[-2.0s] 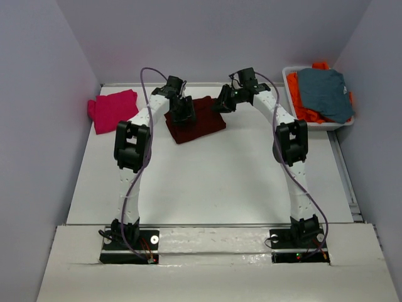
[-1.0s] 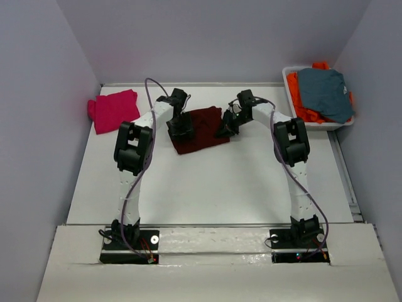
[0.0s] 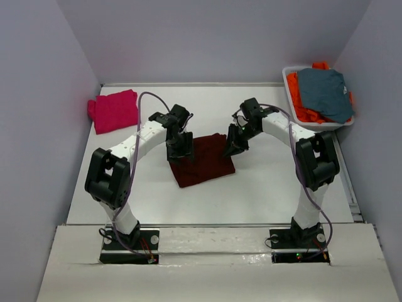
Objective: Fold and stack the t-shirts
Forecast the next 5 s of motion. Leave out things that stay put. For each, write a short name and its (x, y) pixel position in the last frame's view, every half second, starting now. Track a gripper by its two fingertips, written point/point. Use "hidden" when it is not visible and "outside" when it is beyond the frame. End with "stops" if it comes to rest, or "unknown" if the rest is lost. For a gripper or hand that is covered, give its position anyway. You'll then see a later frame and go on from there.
dark maroon folded t-shirt: (202, 159) (201, 159) (200, 157) (200, 157) (200, 157) (202, 156) (207, 154) (211, 155) (215, 157) (218, 157) (222, 155)
robot's left gripper: (181, 164)/(193, 162) (190, 159)/(201, 157) (185, 149)/(196, 148) (173, 145)/(184, 142) (175, 147)/(185, 144) (175, 148)/(185, 145) (174, 145)/(184, 142) (178, 144)/(189, 140) (184, 158)/(194, 153) (184, 168)/(195, 161) (185, 167)/(196, 158)
robot's right gripper: (222, 156)/(224, 157) (214, 156)/(216, 157) (208, 146)/(210, 147) (207, 147)/(209, 148) (203, 135)/(207, 138) (205, 135)/(209, 138) (212, 136)/(216, 140) (222, 139)/(226, 143) (228, 145)/(232, 149) (230, 144)/(235, 148) (230, 137)/(235, 142)

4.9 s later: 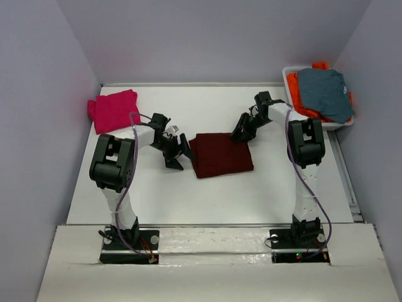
robot's left gripper: (184, 168)/(195, 160) (188, 164)/(198, 154) (191, 164)/(199, 154) (192, 164)/(199, 154) (190, 165)/(198, 155) (189, 165)/(197, 155) (188, 166)/(197, 156) (187, 166)/(196, 156) (187, 166)/(195, 156) (185, 167)/(194, 158) (189, 163)/(196, 153)
robot's right gripper: (231, 138)/(235, 142) (230, 138)/(235, 142) (231, 142)/(236, 147) (234, 130)/(240, 134) (240, 153)/(247, 157) (240, 159)/(247, 162) (238, 151)/(246, 155) (235, 151)/(242, 155) (235, 160)/(242, 164) stops

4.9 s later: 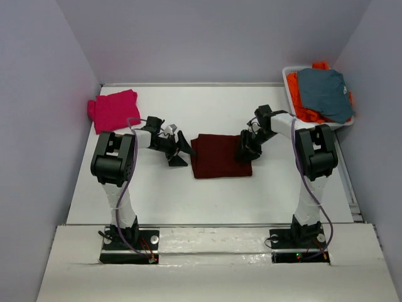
dark maroon folded t-shirt: (222, 156) (222, 156) (222, 156) (222, 156) (225, 155) (226, 155) (220, 150) (202, 136) (174, 122) (146, 109) (130, 105)
robot's left gripper: (188, 164)/(196, 154) (188, 160)/(197, 152) (190, 161)/(198, 152) (202, 163)/(210, 155) (214, 162)/(222, 154) (221, 161)/(223, 159) (220, 159)/(222, 158) (197, 138)/(201, 138) (159, 123)/(162, 123) (135, 111)/(138, 111) (116, 110)/(119, 109)
robot's right gripper: (234, 158)/(241, 162) (233, 158)/(240, 162) (232, 158)/(239, 162) (231, 158)/(238, 162) (231, 158)/(238, 162) (231, 158)/(237, 162) (231, 157)/(238, 162) (233, 150)/(245, 156) (234, 153)/(247, 159) (236, 155)/(249, 161) (236, 151)/(250, 157)

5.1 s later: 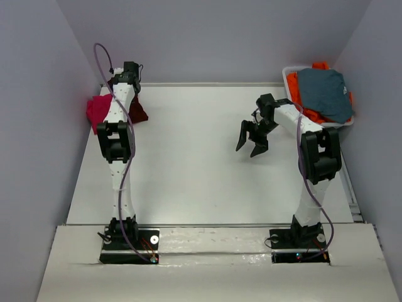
dark maroon folded t-shirt: (127, 104) (120, 104) (112, 105) (107, 105) (102, 105) (103, 106) (102, 108) (101, 109) (100, 111) (101, 111) (108, 110)
pink folded t-shirt: (112, 111) (110, 111) (109, 110) (108, 110) (109, 109) (110, 109) (111, 109) (112, 109) (112, 109) (113, 109) (123, 108)
robot's left gripper: (115, 109)/(118, 108) (107, 110)/(111, 109) (99, 111)/(102, 109) (94, 112)/(97, 111) (89, 114)/(94, 112) (91, 111)/(103, 108) (111, 103)/(125, 101) (106, 101)/(119, 99) (98, 114)/(110, 111) (102, 118)/(114, 115) (116, 113)/(128, 111)
robot's right gripper: (236, 151)/(249, 156) (233, 151)/(247, 157) (227, 150)/(241, 156) (226, 151)/(240, 156) (225, 151)/(239, 156) (224, 151)/(238, 156) (225, 153)/(239, 158) (225, 155)/(240, 160) stops

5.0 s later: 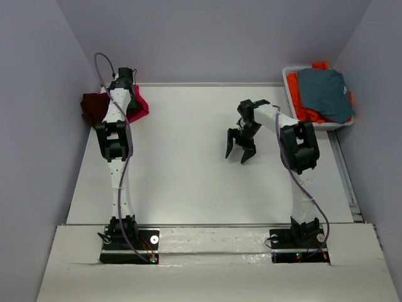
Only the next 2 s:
robot's right gripper: (226, 158)/(240, 163) (226, 157)/(240, 162) (226, 157)/(240, 162) (225, 156)/(239, 161) (227, 138)/(244, 143)

